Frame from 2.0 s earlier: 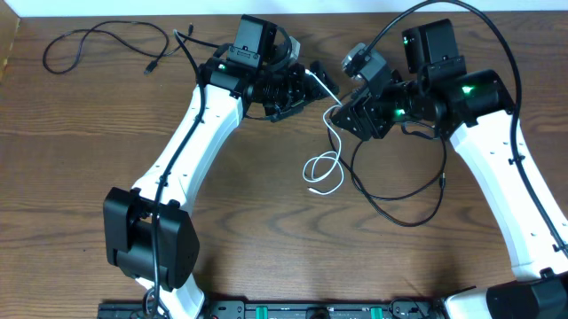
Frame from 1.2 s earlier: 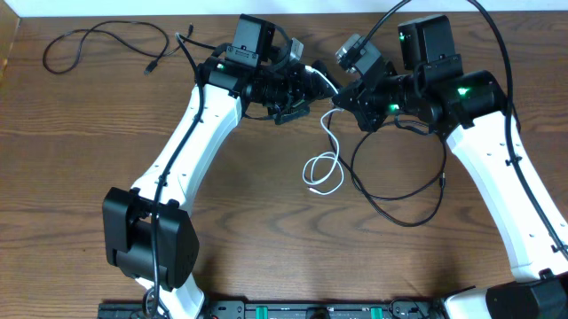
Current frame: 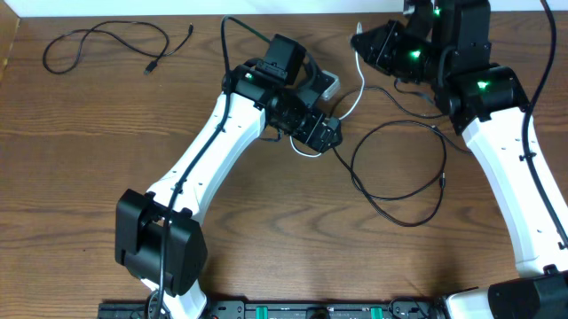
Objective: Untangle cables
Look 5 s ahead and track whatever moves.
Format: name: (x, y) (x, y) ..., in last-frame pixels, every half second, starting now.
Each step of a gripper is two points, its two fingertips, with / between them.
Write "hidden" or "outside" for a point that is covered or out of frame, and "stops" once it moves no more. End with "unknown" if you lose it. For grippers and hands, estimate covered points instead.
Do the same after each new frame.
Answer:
white cable: (335, 120) (350, 108) (346, 108) (344, 108) (343, 108) (343, 108) (335, 96) (311, 108) (272, 55) (251, 54) (209, 62)
robot's left gripper: (309, 120)/(340, 141) (312, 95)/(343, 120) (338, 96)/(366, 126) (348, 100)/(361, 114) (351, 96)/(364, 110) (357, 100)/(359, 101) (338, 89)/(339, 89) (323, 62)/(324, 62) outside outside (156, 9)/(157, 7)
robot's right gripper: (353, 38)/(353, 38) (360, 27)/(360, 27) (356, 17)/(356, 17) (364, 15)/(364, 15) (364, 14)/(364, 14) (364, 13)/(364, 13) (395, 14)/(397, 32) (395, 32)/(404, 59) (396, 45)/(408, 72) (396, 48)/(410, 74) (400, 47)/(414, 73)

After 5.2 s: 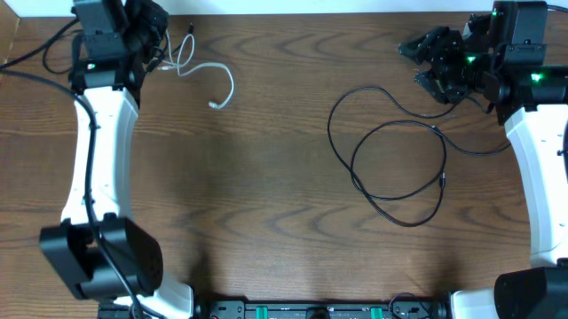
white cable: (193, 66) (171, 74) (127, 96) (81, 109) (76, 117) (75, 119) (116, 87) (136, 78) (148, 78) stops
robot's left gripper: (159, 10)/(159, 8) (147, 30)/(147, 28) (86, 51)/(86, 50) (40, 49)/(41, 48) (51, 88)/(52, 87) (63, 98)/(89, 77) (54, 42)/(84, 23) (72, 89)/(91, 75) (126, 61)/(154, 52) (137, 76)/(165, 77) (145, 85)/(146, 85)
robot's right gripper: (401, 47)/(415, 73) (399, 48)/(414, 73) (394, 49)/(412, 73) (394, 48)/(412, 73) (392, 51)/(411, 77) (387, 52)/(408, 77) (384, 54)/(406, 78) (383, 56)/(406, 79) (383, 58)/(406, 81) stops

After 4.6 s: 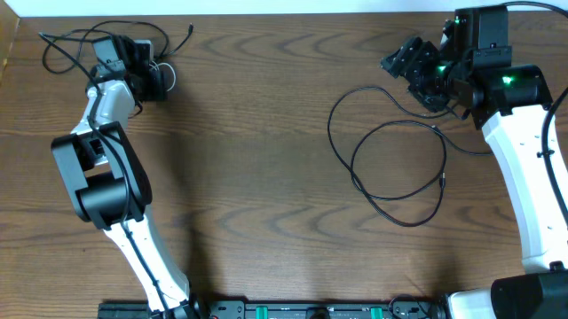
white cable: (148, 78) (146, 74) (115, 87) (94, 94) (79, 100) (84, 104) (89, 108) stops
robot's left gripper: (142, 83)/(163, 84) (139, 82)/(140, 82) (75, 75)/(77, 74) (43, 74)/(45, 73) (50, 87)/(60, 82) (64, 110)/(96, 95) (23, 58)/(58, 34) (163, 78)/(190, 58) (283, 95)/(316, 97) (322, 98)/(353, 113) (322, 107)/(346, 120)
robot's right gripper: (383, 61)/(407, 84) (383, 61)/(407, 84) (383, 63)/(407, 86) (383, 62)/(407, 85) (383, 63)/(407, 85) (383, 63)/(407, 86) (378, 65)/(412, 92) (381, 80)/(417, 107) (411, 104)/(449, 135) (421, 113)/(460, 146) (422, 114)/(460, 146)

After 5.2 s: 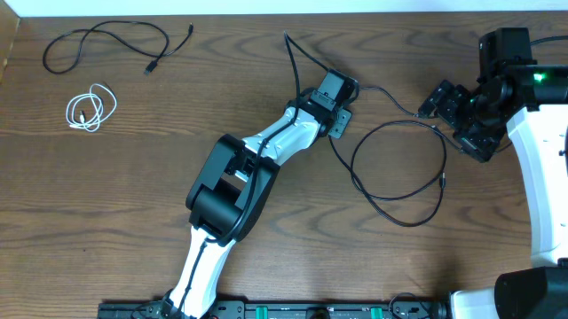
long black cable: (401, 155) (398, 148) (358, 135) (304, 131) (301, 131) (301, 131) (301, 131) (301, 126) (303, 115) (278, 118) (236, 131)
robot's left gripper: (324, 109)/(342, 119) (330, 114)/(332, 114) (308, 21)/(310, 21) outside (210, 54)/(250, 58) (198, 110)/(228, 115) (210, 124)/(231, 129) (221, 127)/(222, 127) (221, 99)/(223, 99) outside outside
robot's right gripper: (422, 114)/(460, 146) (422, 114)/(460, 146) (422, 114)/(460, 146) (422, 112)/(460, 144) (422, 112)/(460, 144) (422, 108)/(459, 140) (422, 106)/(459, 139) (422, 107)/(459, 139) (422, 107)/(459, 139) (414, 106)/(453, 137) (374, 67)/(415, 78)

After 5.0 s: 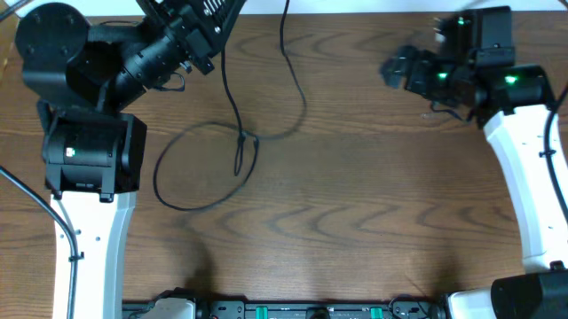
long black cable: (236, 131) (254, 161) (256, 181) (256, 181) (256, 181) (256, 181) (256, 180) (258, 177) (264, 155) (277, 127) (276, 127)
robot's left gripper: outside outside outside (235, 88)/(264, 93) (273, 114)/(296, 128) (276, 130)/(296, 143) (282, 136)/(300, 148) (292, 143)/(294, 144) (302, 65)/(304, 66) outside outside
robot's right gripper: (374, 67)/(415, 78) (314, 95)/(341, 72) (318, 95)/(356, 74) (325, 89)/(365, 80) (332, 97)/(373, 92) (369, 85)/(409, 92) (368, 86)/(408, 92) (368, 88)/(408, 94) (368, 91)/(408, 98) stops

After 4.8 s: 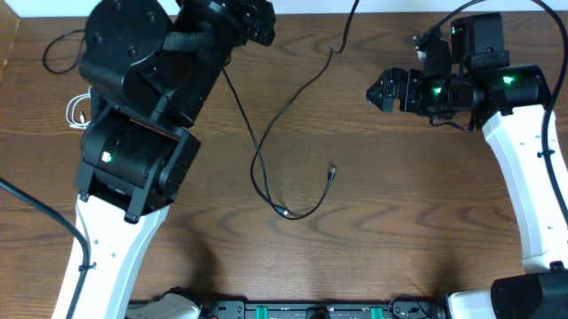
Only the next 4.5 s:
long black cable: (286, 126) (262, 130) (228, 142) (193, 160) (173, 171) (160, 173) (154, 179) stops
robot's left gripper: outside outside (70, 36)/(72, 34) outside outside outside outside outside (55, 107)/(83, 69) (162, 86)/(191, 62)
robot's right gripper: (369, 94)/(409, 100) (370, 96)/(410, 103) (370, 95)/(411, 102) (371, 95)/(411, 101) (371, 93)/(411, 99) (371, 90)/(412, 97) (371, 87)/(412, 94) (371, 90)/(412, 98) (369, 94)/(410, 100) (355, 101)/(395, 105)

